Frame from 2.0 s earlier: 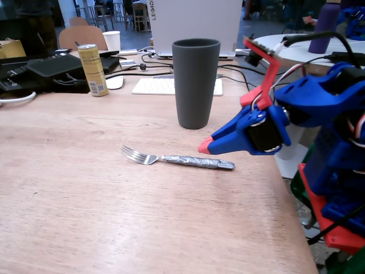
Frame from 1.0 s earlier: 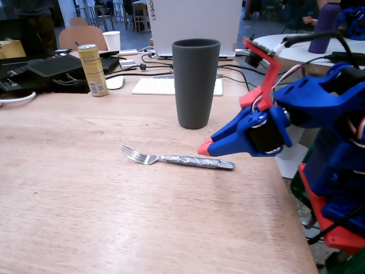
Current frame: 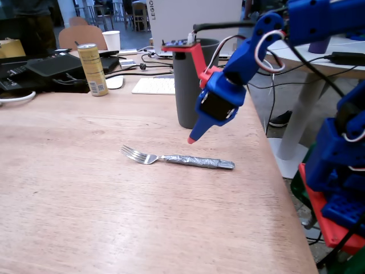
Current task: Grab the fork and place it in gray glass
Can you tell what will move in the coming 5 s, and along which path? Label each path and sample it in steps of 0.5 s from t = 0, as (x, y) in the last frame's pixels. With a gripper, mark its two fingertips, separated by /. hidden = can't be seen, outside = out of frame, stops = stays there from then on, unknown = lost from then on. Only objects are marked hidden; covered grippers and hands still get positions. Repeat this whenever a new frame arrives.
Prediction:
metal fork with taped handle: (178, 159) (178, 159) (178, 159) (178, 159) (178, 159) (180, 155) (170, 134) (156, 78) (155, 13) hidden (194, 1)
gripper: (191, 140)/(192, 137) (197, 144)/(202, 132) (196, 145)/(200, 132) (188, 158)/(193, 138) (192, 159)/(197, 139) (190, 160)/(191, 155) (188, 152)/(189, 149) (143, 91)/(144, 87) outside outside outside

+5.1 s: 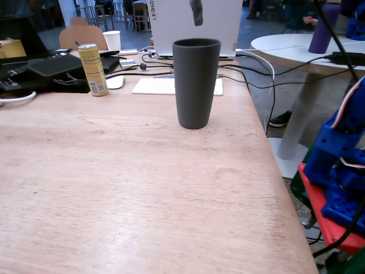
metal fork with taped handle: (194, 1) (186, 5) (191, 13) (186, 56) (192, 63) (199, 66) (204, 68) stops
gripper: outside outside (182, 11)/(186, 10) (182, 28)/(188, 25) (186, 3)/outside (164, 31)/(169, 26) (192, 101)/(194, 95) (201, 150)/(201, 150) stops

